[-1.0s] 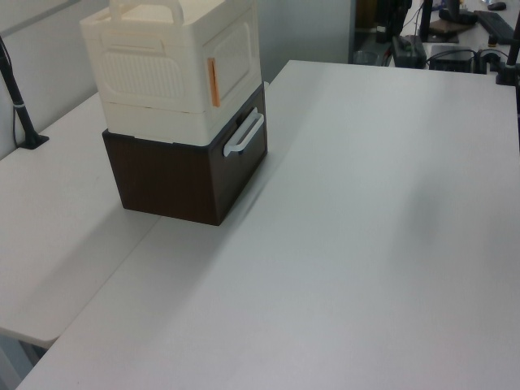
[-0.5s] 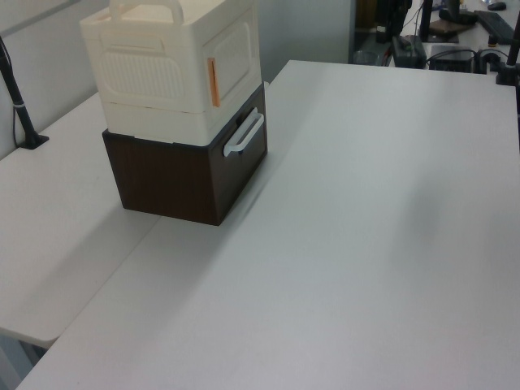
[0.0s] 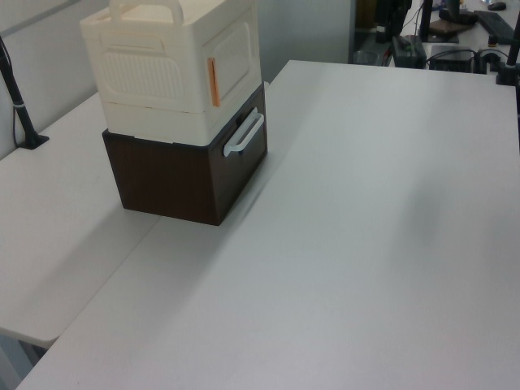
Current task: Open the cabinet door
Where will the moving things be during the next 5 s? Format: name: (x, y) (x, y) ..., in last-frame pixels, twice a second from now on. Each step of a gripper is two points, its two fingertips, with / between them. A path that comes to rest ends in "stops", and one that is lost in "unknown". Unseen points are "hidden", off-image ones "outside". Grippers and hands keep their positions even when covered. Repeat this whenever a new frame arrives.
gripper: (396, 33)/(381, 44) (395, 34)/(381, 45) (393, 40)/(379, 51) (391, 42)/(379, 52) (348, 53)/(337, 62) (285, 67)/(276, 79) (244, 76)/(231, 92) (228, 79)/(213, 97) (220, 86)/(210, 96) (218, 84)/(208, 92) (214, 86)/(210, 89)

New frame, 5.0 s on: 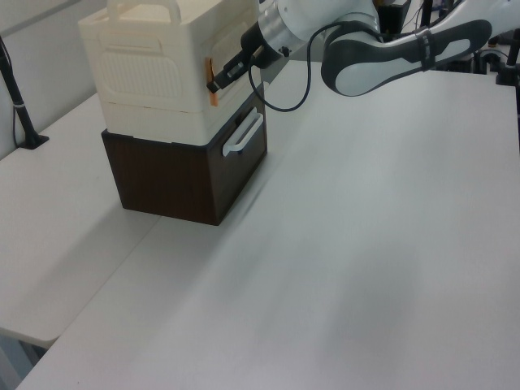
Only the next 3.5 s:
cream cabinet door with copper handle: (229, 62) (229, 62) (233, 62) (243, 63) (259, 63) (266, 61) (269, 60) (270, 60)
gripper: (214, 86)/(210, 89) (213, 87)/(210, 89) (221, 87)/(218, 89) (248, 90)/(244, 94) (303, 93)/(293, 111) (354, 69)/(346, 86) (394, 32)/(382, 46) (404, 29)/(390, 42)

